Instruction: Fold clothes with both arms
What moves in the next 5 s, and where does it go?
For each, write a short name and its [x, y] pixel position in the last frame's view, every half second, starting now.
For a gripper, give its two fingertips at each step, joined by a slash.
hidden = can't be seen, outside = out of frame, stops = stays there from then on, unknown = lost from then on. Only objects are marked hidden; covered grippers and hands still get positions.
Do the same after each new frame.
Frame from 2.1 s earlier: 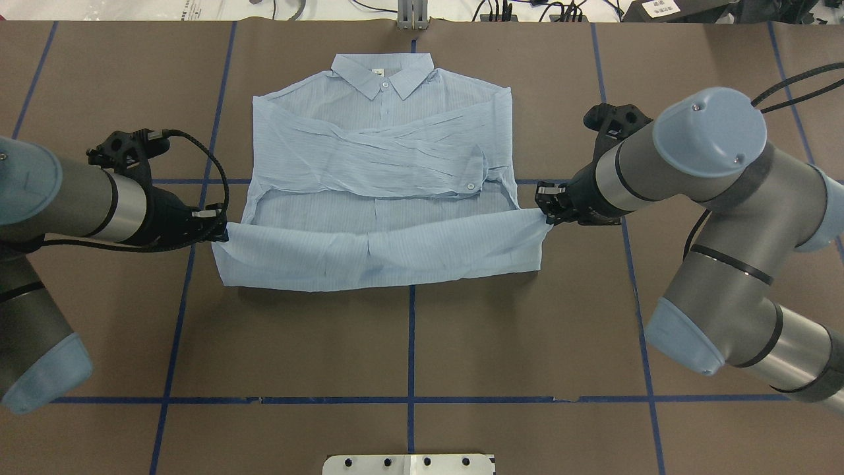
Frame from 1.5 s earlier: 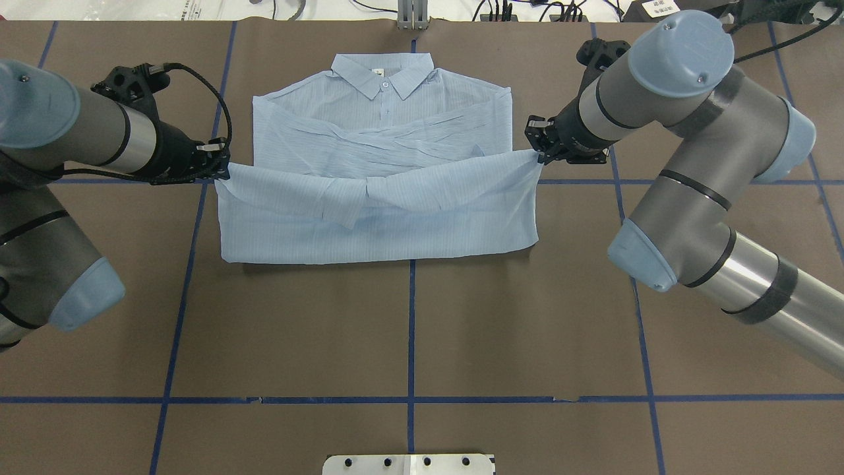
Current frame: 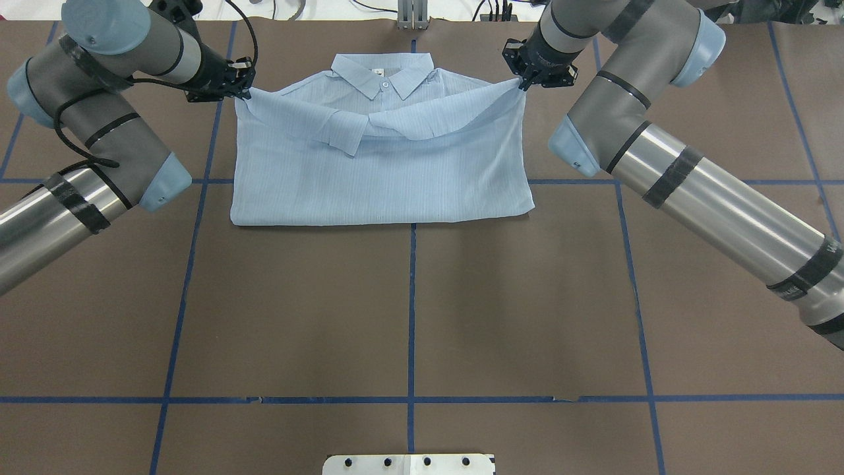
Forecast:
light blue collared shirt: [382, 146] [382, 146] [382, 146] [382, 146] [382, 146] [382, 146] [382, 146] [393, 158] [427, 194] [461, 229] [479, 258]
robot's left gripper: [248, 95]/[248, 95] [248, 95]/[248, 95] [242, 96]/[254, 91] [225, 100]/[266, 83] [228, 99]/[269, 81] [227, 101]/[269, 83] [224, 103]/[266, 85] [224, 104]/[265, 86] [225, 102]/[267, 84] [223, 103]/[265, 85] [218, 109]/[261, 91]
robot's right gripper: [523, 87]/[523, 87] [519, 87]/[519, 87] [510, 83]/[523, 88] [489, 97]/[530, 114] [508, 160]/[550, 174] [507, 184]/[549, 197] [507, 196]/[536, 204] [519, 202]/[521, 203] [544, 228]/[544, 228] [591, 297]/[591, 297] [606, 416]/[606, 416]

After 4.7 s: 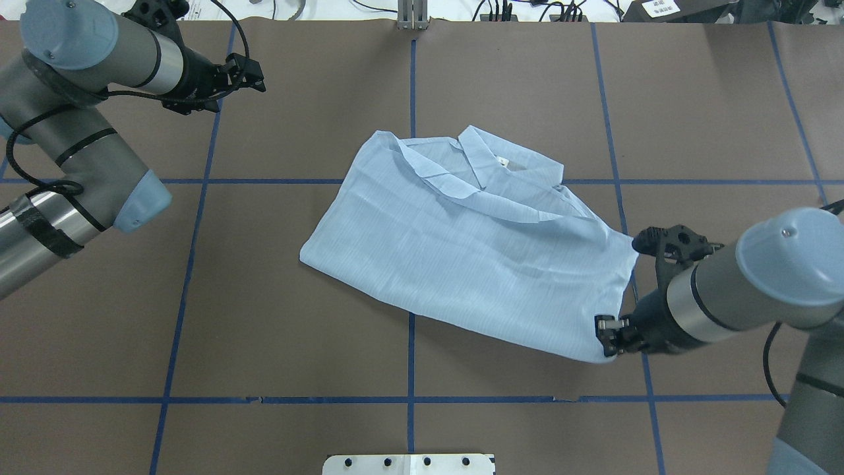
light blue collared shirt: [476, 244] [482, 268] [488, 293] [491, 305] [491, 305] [491, 305] [491, 305] [492, 305] [491, 303] [484, 292] [468, 267]
robot's left gripper: [220, 106]/[263, 87] [221, 115]/[263, 97] [264, 167]/[308, 150] [306, 248]/[350, 231] [311, 277]/[352, 260] [312, 279]/[348, 265] [317, 278]/[345, 266] [331, 274]/[342, 270] [337, 266]/[337, 266] [328, 222]/[328, 222] [344, 159]/[344, 159]
robot's right gripper: [605, 347]/[606, 347] [599, 439]/[608, 439] [549, 384]/[602, 387] [532, 323]/[589, 329] [530, 314]/[587, 321] [530, 313]/[587, 320] [532, 310]/[589, 317] [534, 307]/[591, 315] [535, 304]/[592, 312] [537, 299]/[594, 307] [540, 295]/[596, 304]

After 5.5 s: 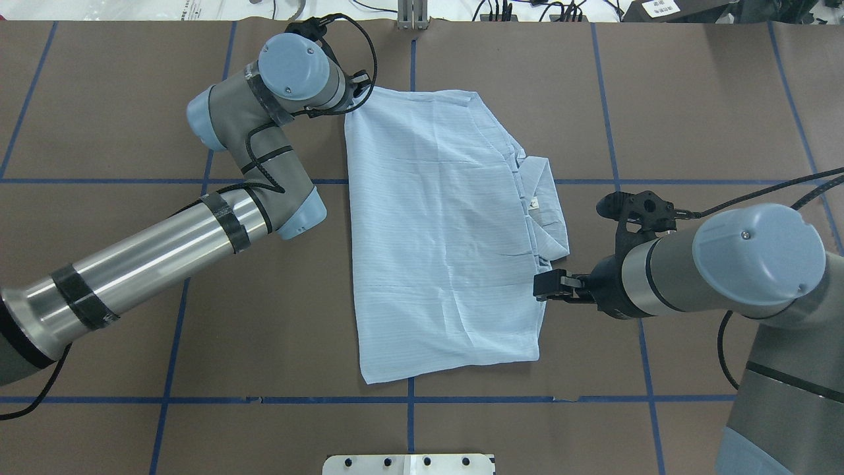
robot's left gripper: [349, 100]/[349, 100] [350, 83]/[351, 83] [331, 91]/[362, 77] [306, 139]/[347, 121] [314, 226]/[358, 204] [339, 314]/[382, 287] [338, 338]/[380, 312] [341, 353]/[382, 330] [344, 355]/[378, 335] [353, 351]/[372, 340] [358, 347]/[366, 343]

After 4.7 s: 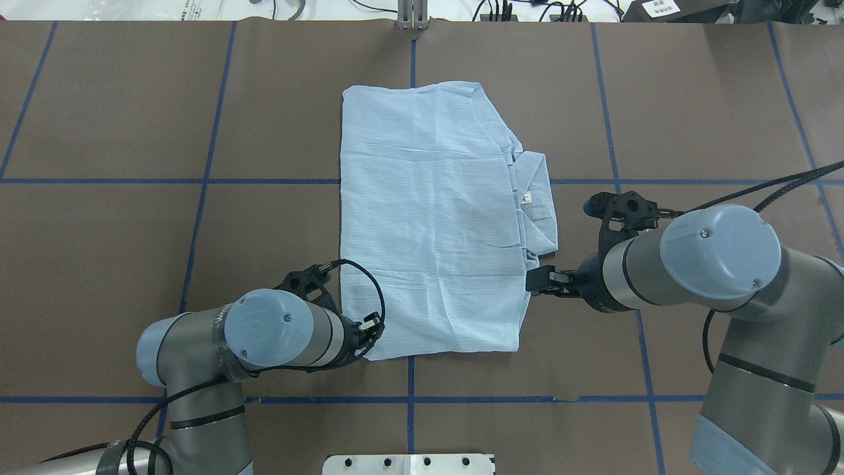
robot's right gripper: [535, 289]/[589, 298] [535, 289]/[590, 298] [511, 287]/[564, 303] [494, 294]/[543, 316] [487, 304]/[534, 327] [486, 316]/[533, 338] [480, 322]/[527, 344] [474, 325]/[521, 348] [475, 325]/[521, 348] [477, 326]/[519, 347] [484, 330]/[510, 343]

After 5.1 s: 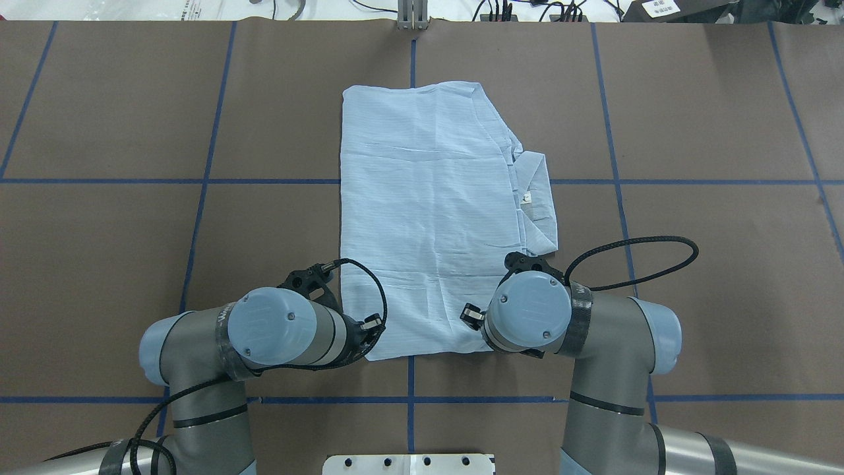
light blue collared shirt: [439, 220] [437, 225] [435, 229] [433, 233] [430, 273] [429, 296] [430, 276] [430, 254] [430, 237] stops
robot's left gripper: [364, 345]/[365, 345] [364, 344]/[365, 344] [366, 346]/[366, 345] [358, 362]/[359, 361] [347, 409]/[347, 408] [337, 431]/[338, 431] [336, 366]/[337, 366] [349, 254]/[350, 253] [349, 190]/[350, 190] [351, 174]/[352, 174] [352, 173]/[353, 172]
robot's right gripper: [487, 332]/[506, 341] [491, 331]/[492, 332] [485, 319]/[486, 320] [483, 333]/[484, 333] [478, 399]/[479, 399] [476, 423]/[478, 423] [478, 351]/[480, 351] [485, 255]/[486, 256] [479, 182]/[480, 182] [469, 164]/[470, 164] [464, 160]/[466, 161]

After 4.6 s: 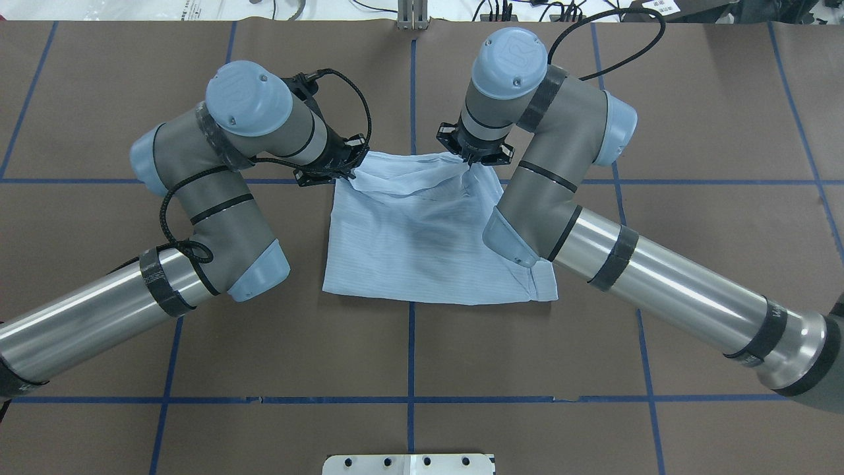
robot's left gripper: [351, 174]/[352, 174] [352, 172]/[353, 171] [316, 153]/[347, 136] [276, 149]/[321, 131] [201, 175]/[250, 164] [81, 204]/[136, 207] outside outside outside outside outside
robot's right gripper: [467, 163]/[468, 163] [465, 159]/[467, 160] [458, 140]/[495, 153] [469, 133]/[515, 144] [579, 138]/[626, 138] [727, 165]/[773, 158] outside outside outside outside outside

